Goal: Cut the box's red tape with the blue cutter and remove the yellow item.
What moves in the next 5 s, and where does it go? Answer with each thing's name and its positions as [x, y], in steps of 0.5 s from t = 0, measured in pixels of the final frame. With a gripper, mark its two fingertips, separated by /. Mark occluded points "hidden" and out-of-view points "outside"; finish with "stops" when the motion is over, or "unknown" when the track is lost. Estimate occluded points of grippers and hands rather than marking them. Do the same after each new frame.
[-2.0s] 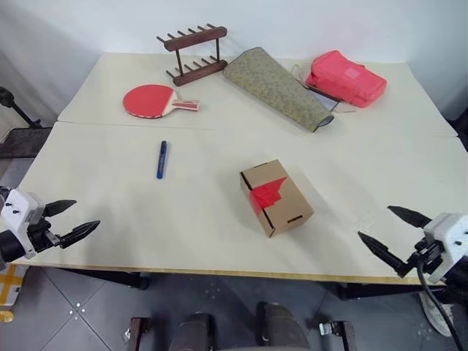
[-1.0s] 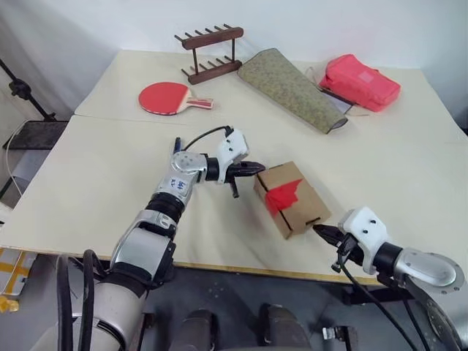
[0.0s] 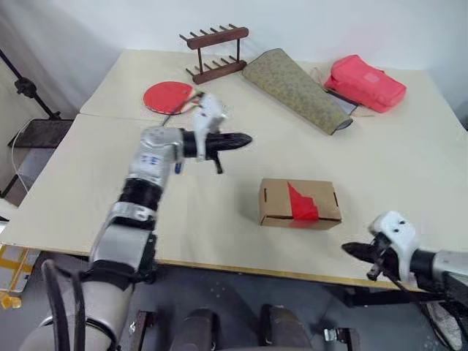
blue cutter: [180, 155] [177, 154] [178, 154] [173, 155] [175, 156] [180, 156] [178, 156] [177, 158] [181, 159] [198, 181] [220, 210]
left gripper: [252, 140]/[251, 137] [265, 185]/[263, 182] [279, 208]/[277, 204] [226, 155]/[224, 148] [117, 203]/[91, 192] [151, 186]/[119, 175] [192, 154]/[165, 151] [195, 157]/[167, 156] [184, 165]/[176, 164] [198, 187]/[194, 183] [215, 214]/[216, 207]
right gripper: [341, 247]/[344, 244] [327, 215]/[329, 212] [314, 184]/[316, 181] [344, 178]/[350, 169] [331, 208]/[343, 174] [322, 222]/[333, 180] [323, 222]/[336, 182] [321, 218]/[338, 180] [323, 220]/[342, 182] [323, 235]/[339, 196] [322, 254]/[335, 213]

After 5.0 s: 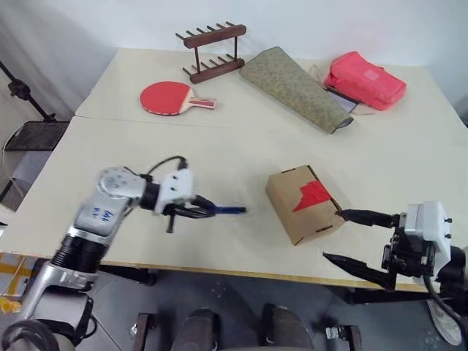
cardboard box with red tape: [306, 204] [306, 203] [304, 203] [302, 203] [301, 202] [301, 202] [304, 203] [305, 200] [304, 200] [315, 202] [316, 202]
blue cutter: [220, 210] [260, 243] [272, 252] [271, 251] [268, 251] [253, 248] [262, 243] [263, 241] [258, 239] [312, 223] [345, 186]
left gripper: [215, 214]/[216, 207] [259, 246]/[260, 240] [259, 253]/[261, 247] [257, 252]/[260, 246] [256, 252]/[258, 246] [248, 251]/[250, 243] [252, 246]/[254, 238] [253, 244]/[255, 233] [251, 244]/[252, 222] [220, 203]/[219, 195] [252, 167]/[250, 163]
right gripper: [322, 254]/[335, 213] [285, 273]/[293, 244] [276, 251]/[276, 246] [276, 252]/[277, 246] [260, 252]/[260, 247] [281, 261]/[287, 250] [264, 249]/[269, 245] [265, 244]/[268, 240] [264, 244]/[267, 239] [327, 230]/[331, 225] [359, 192]/[366, 187]

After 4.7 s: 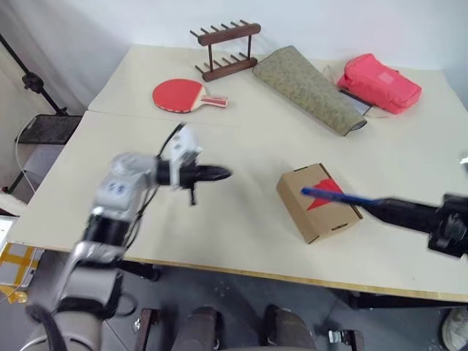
cardboard box with red tape: [318, 203] [314, 201] [313, 200] [313, 198] [309, 197] stops
blue cutter: [347, 199] [343, 177] [312, 186] [262, 219] [253, 221] [252, 225] [244, 230] [236, 241] [243, 246] [246, 246] [247, 244]
left gripper: [232, 175]/[230, 171] [265, 162]/[264, 158] [256, 177]/[256, 168] [224, 218]/[226, 195] [241, 230]/[244, 200] [238, 232]/[242, 210] [230, 231]/[232, 223] [221, 241]/[223, 234] [225, 245]/[227, 239] [227, 245]/[230, 238] [229, 244]/[231, 237]
right gripper: [363, 205]/[368, 201] [357, 183]/[364, 178] [323, 191]/[329, 186] [270, 224]/[274, 220] [260, 226]/[264, 222] [259, 230]/[263, 226] [267, 237]/[272, 233] [274, 248]/[278, 245] [265, 250]/[267, 245] [255, 252]/[257, 246] [256, 250]/[258, 245]

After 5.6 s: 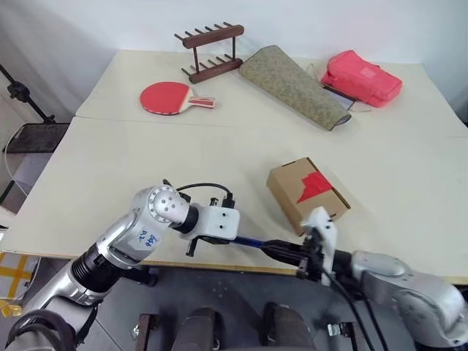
blue cutter: [250, 242] [248, 238] [249, 239] [249, 239] [260, 232] [313, 197] [367, 163] [361, 160] [346, 167] [345, 169] [345, 171]
left gripper: [230, 243]/[233, 235] [235, 238]/[237, 231] [240, 240]/[242, 233] [240, 241]/[242, 233] [245, 236]/[247, 226] [270, 212]/[270, 205] [295, 188]/[294, 184] [303, 184]/[302, 181] stops
right gripper: [260, 249]/[263, 243] [261, 247]/[264, 241] [257, 244]/[260, 239] [256, 243]/[259, 239] [267, 237]/[270, 232] [323, 202]/[327, 197] [379, 168]/[383, 163] [372, 164]/[376, 159] [356, 170]/[360, 165] [354, 173]/[358, 168] [354, 173]/[357, 169]

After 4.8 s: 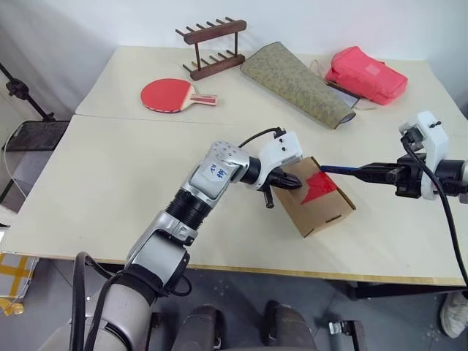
cardboard box with red tape: [312, 196] [312, 196] [312, 196] [315, 198] [316, 199] [310, 196] [300, 194] [295, 196] [274, 209] [265, 215] [268, 215]
blue cutter: [344, 171] [343, 169] [341, 166] [359, 181] [382, 193] [422, 194] [428, 203] [427, 202] [425, 202] [427, 204] [430, 205]
left gripper: [302, 186]/[301, 183] [304, 184]/[303, 181] [307, 182]/[306, 179] [310, 184]/[308, 181] [310, 183]/[309, 180] [292, 180]/[290, 177] [240, 202]/[238, 198] [260, 210]/[258, 207] [246, 216]/[244, 212] [233, 219]/[231, 215] [239, 209]/[238, 206]
right gripper: [353, 174]/[357, 170] [354, 170]/[356, 165] [353, 165]/[355, 160] [370, 181]/[372, 176] [393, 194]/[395, 189] [430, 201]/[436, 196] [402, 203]/[417, 199] [327, 189]/[329, 185] [298, 214]/[300, 210] [297, 224]/[299, 219] [304, 220]/[311, 212]

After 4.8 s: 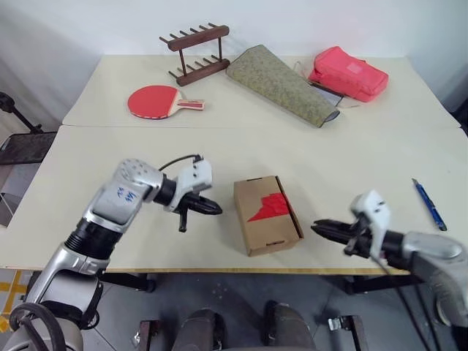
cardboard box with red tape: [268, 215] [269, 216] [271, 216] [273, 216] [275, 216] [274, 216] [272, 216] [270, 216] [265, 215] [290, 207] [316, 195]
left gripper: [222, 212]/[221, 209] [265, 203]/[263, 200] [263, 201]/[261, 198] [263, 201]/[261, 199] [263, 202]/[262, 199] [261, 202]/[259, 199] [258, 203]/[256, 200] [255, 203]/[254, 200] [252, 206]/[250, 203] [270, 204]/[269, 201] [290, 195]/[288, 192]
right gripper: [311, 227]/[314, 222] [295, 210]/[307, 198] [292, 200]/[306, 192] [293, 201]/[307, 193] [295, 202]/[309, 194] [298, 206]/[311, 198] [292, 209]/[299, 202] [285, 212]/[288, 206] [276, 210]/[278, 205] [297, 199]/[299, 194] [322, 187]/[326, 183]

